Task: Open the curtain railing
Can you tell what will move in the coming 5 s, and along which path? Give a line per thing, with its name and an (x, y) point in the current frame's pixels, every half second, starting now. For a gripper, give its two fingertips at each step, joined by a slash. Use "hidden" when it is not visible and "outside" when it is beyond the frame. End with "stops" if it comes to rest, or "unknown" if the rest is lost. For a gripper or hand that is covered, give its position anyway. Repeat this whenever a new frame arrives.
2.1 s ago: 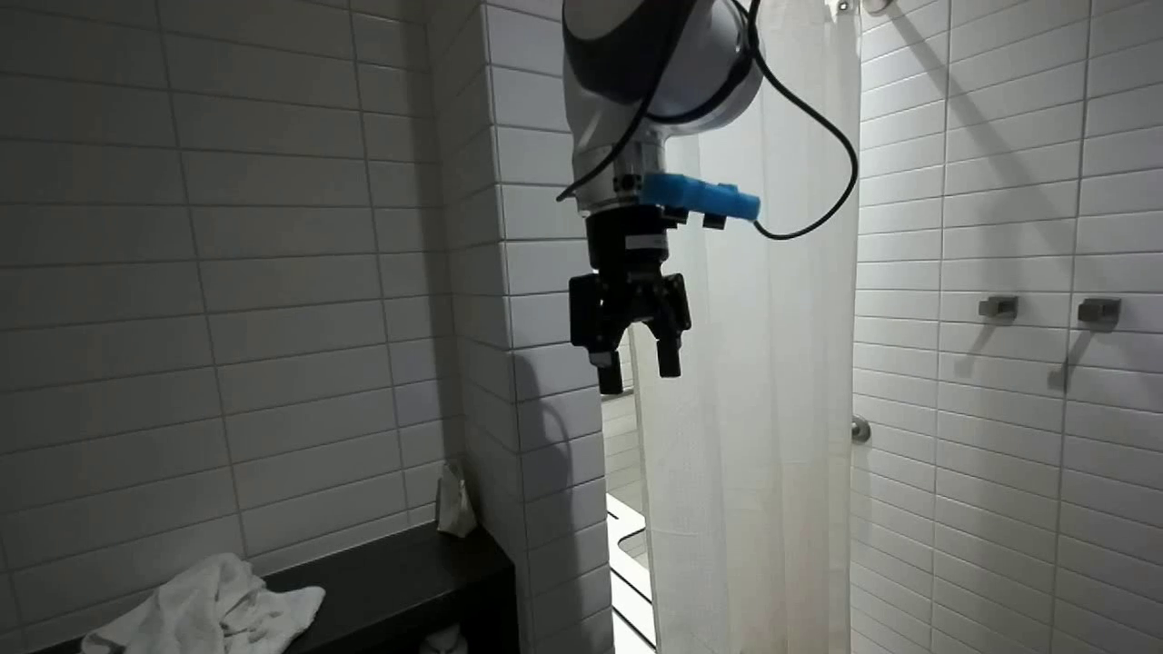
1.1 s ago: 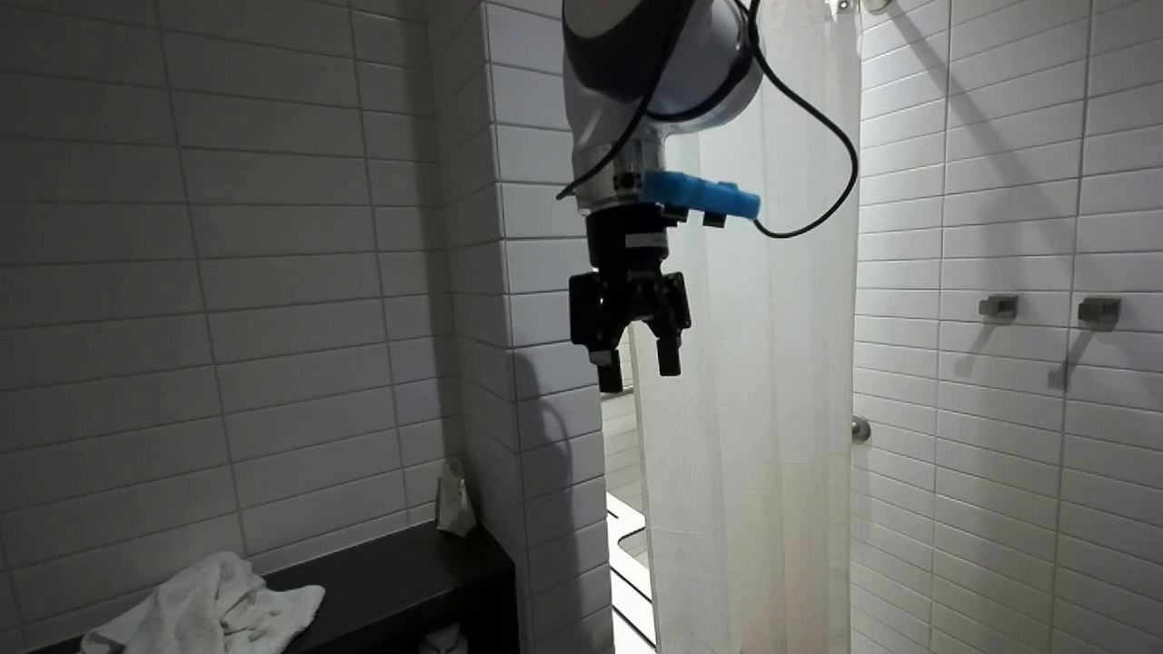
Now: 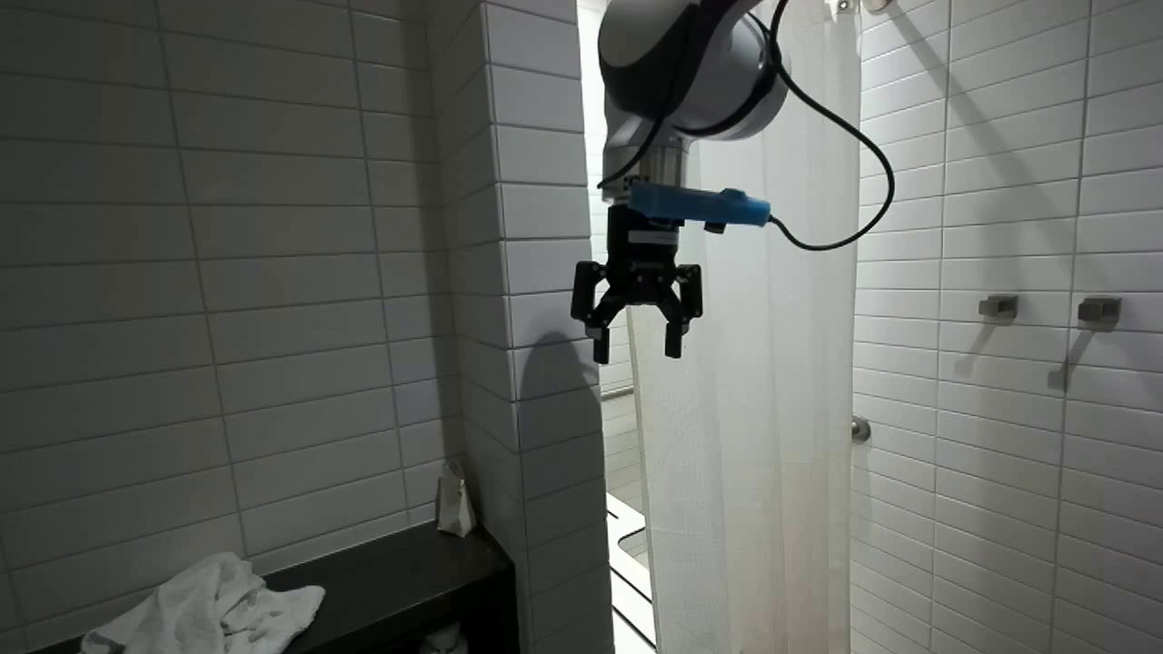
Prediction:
gripper: (666, 360)/(601, 364) (683, 339)/(615, 335) (687, 312)/(621, 299) (709, 279)/(648, 266) (702, 256)/(642, 246) (692, 244)/(635, 235) (697, 234)/(642, 227) (708, 220)/(653, 222) (712, 204)/(660, 212) (689, 202)/(637, 211) (688, 196)/(638, 205)

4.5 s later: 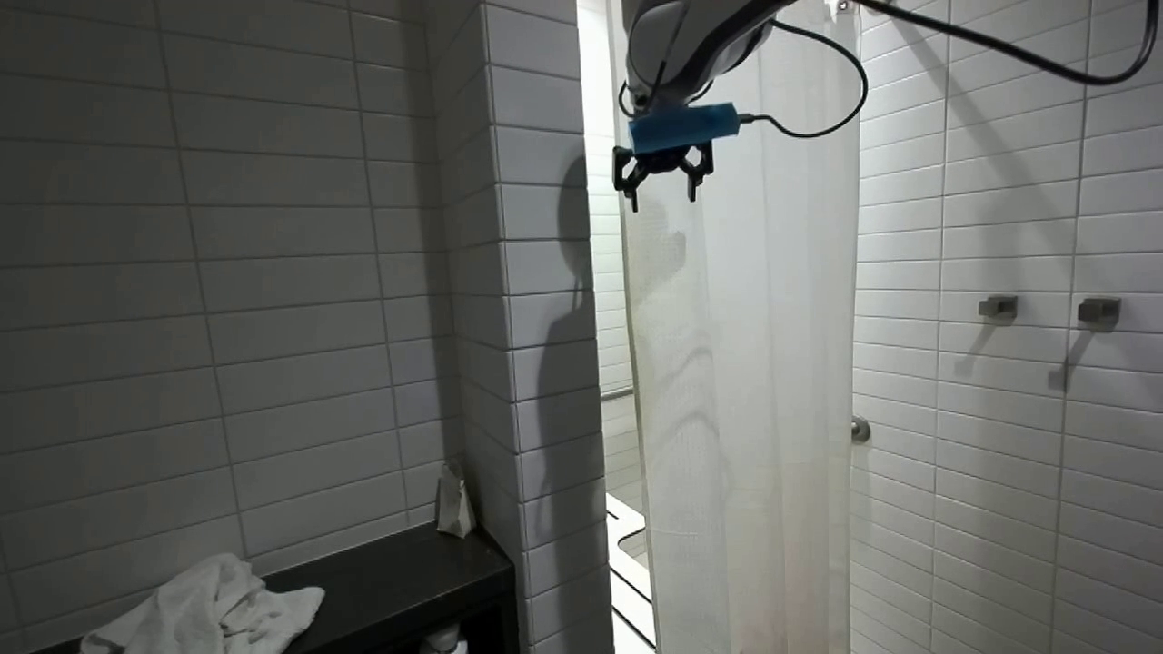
gripper: (688, 202)/(636, 211) (689, 194)/(638, 204) (689, 175)/(640, 184) (661, 147)/(613, 155) (655, 171)/(607, 176) (654, 184)/(607, 188) stops

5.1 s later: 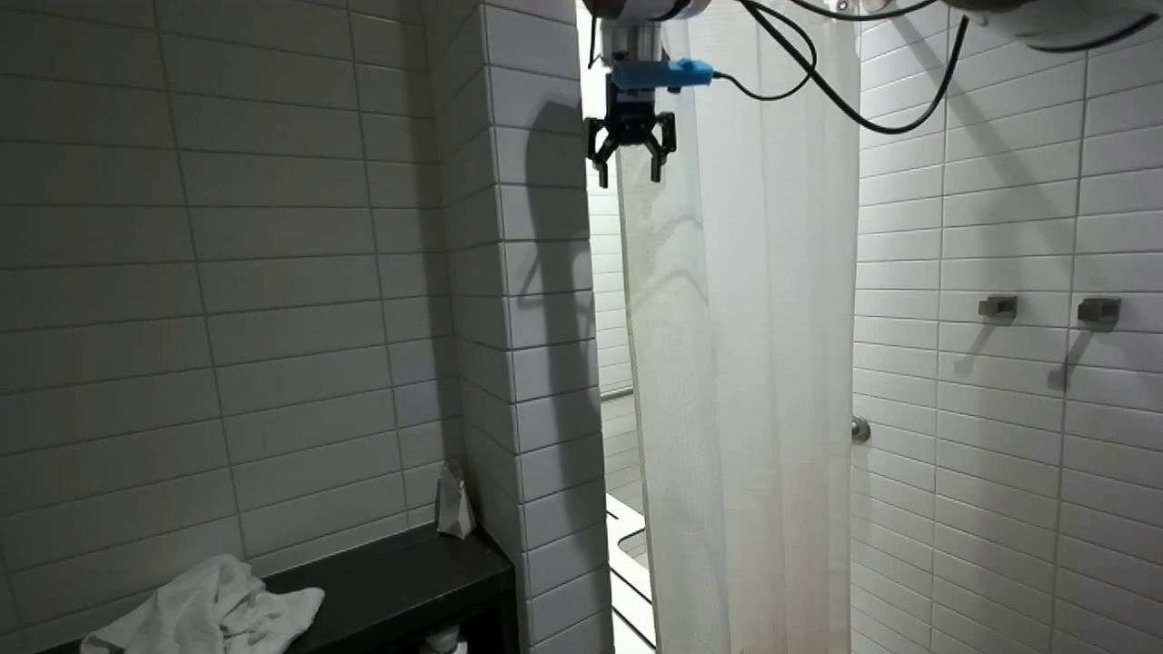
gripper: (654, 183)/(606, 188) (660, 187)/(613, 193) (684, 191)/(645, 194) (690, 197)/(679, 198) (689, 194)/(689, 194) (711, 189)/(711, 189) (727, 193)/(713, 192) (717, 179)/(680, 177) (695, 163)/(649, 158) (683, 157)/(637, 151) (683, 158)/(638, 151)

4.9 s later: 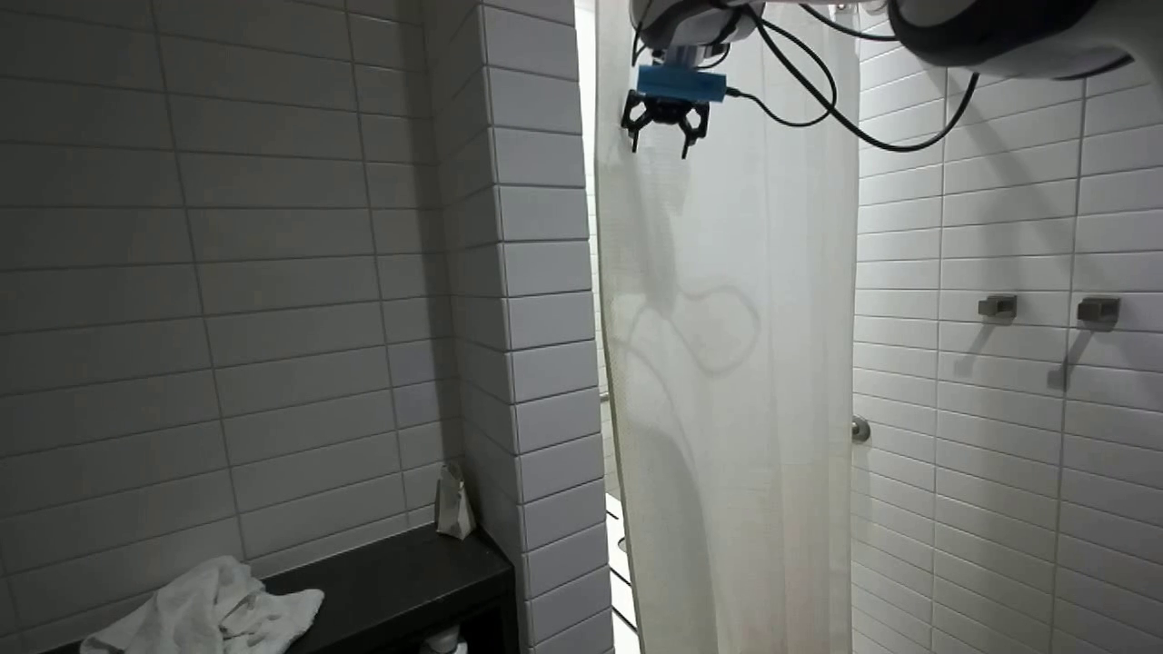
gripper: (682, 157)/(637, 151) (696, 153)/(650, 149) (717, 141)/(668, 141) (723, 132)/(671, 136) (717, 137)/(665, 141) (691, 144)/(639, 141) (677, 147)/(626, 141) (668, 150)/(620, 144) (675, 164)/(631, 160) (671, 173)/(654, 172) (668, 172)/(667, 172)

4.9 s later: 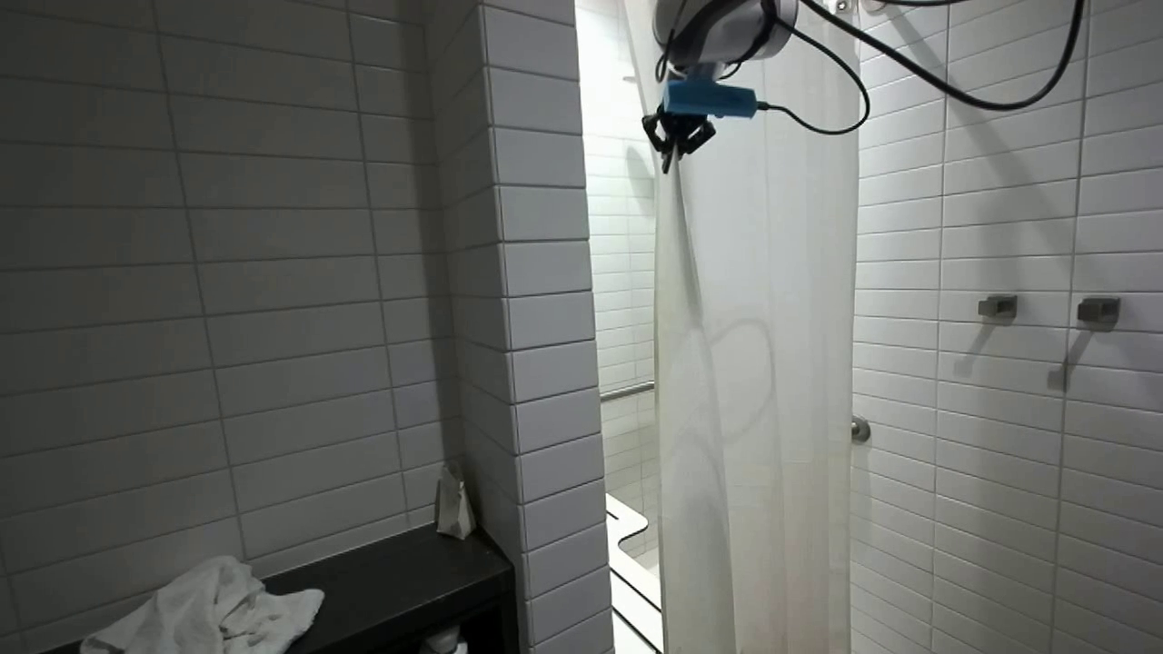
gripper: (667, 172)/(666, 172) (674, 172)/(673, 172) (677, 160)/(676, 161) (687, 159)/(686, 159) (688, 175)/(688, 175) (694, 175)/(693, 175) (698, 175)/(697, 175) (699, 173)/(698, 173) (701, 165)/(701, 165) (713, 148)/(696, 150) (724, 129)/(688, 134)

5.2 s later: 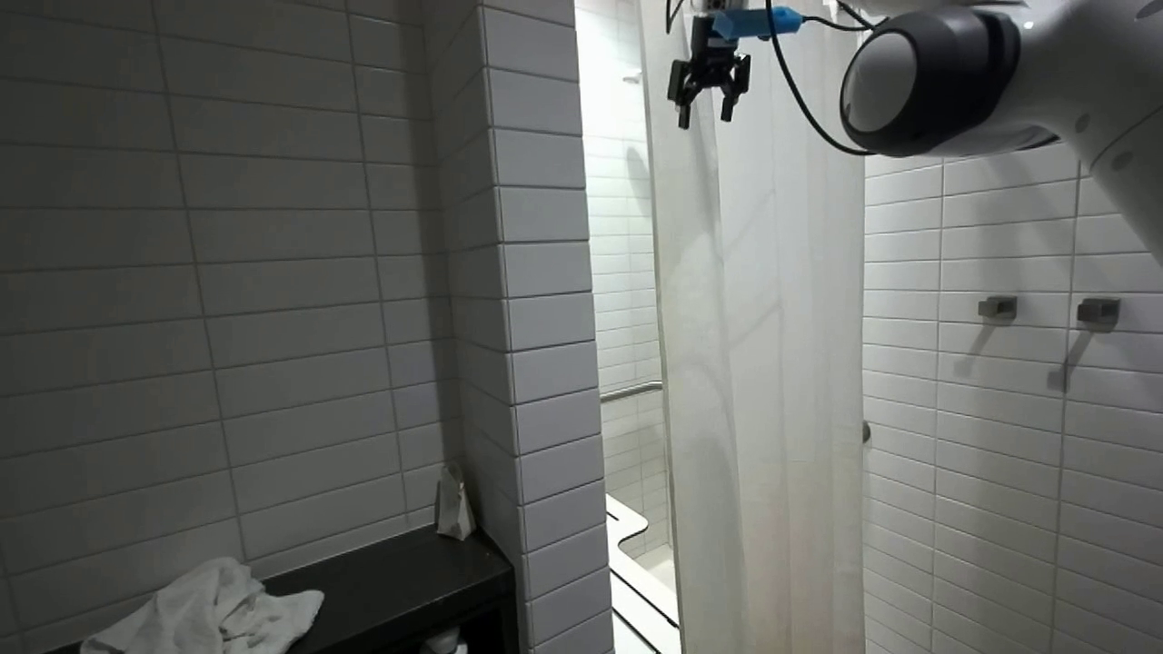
gripper: (725, 122)/(686, 128) (723, 121)/(688, 128) (723, 121)/(688, 129) (723, 121)/(688, 129) (723, 121)/(688, 129) (723, 123)/(688, 130) (719, 131)/(682, 139) (716, 154)/(680, 161) (713, 172)/(700, 175) (707, 173)/(706, 173) (723, 174)/(721, 174)

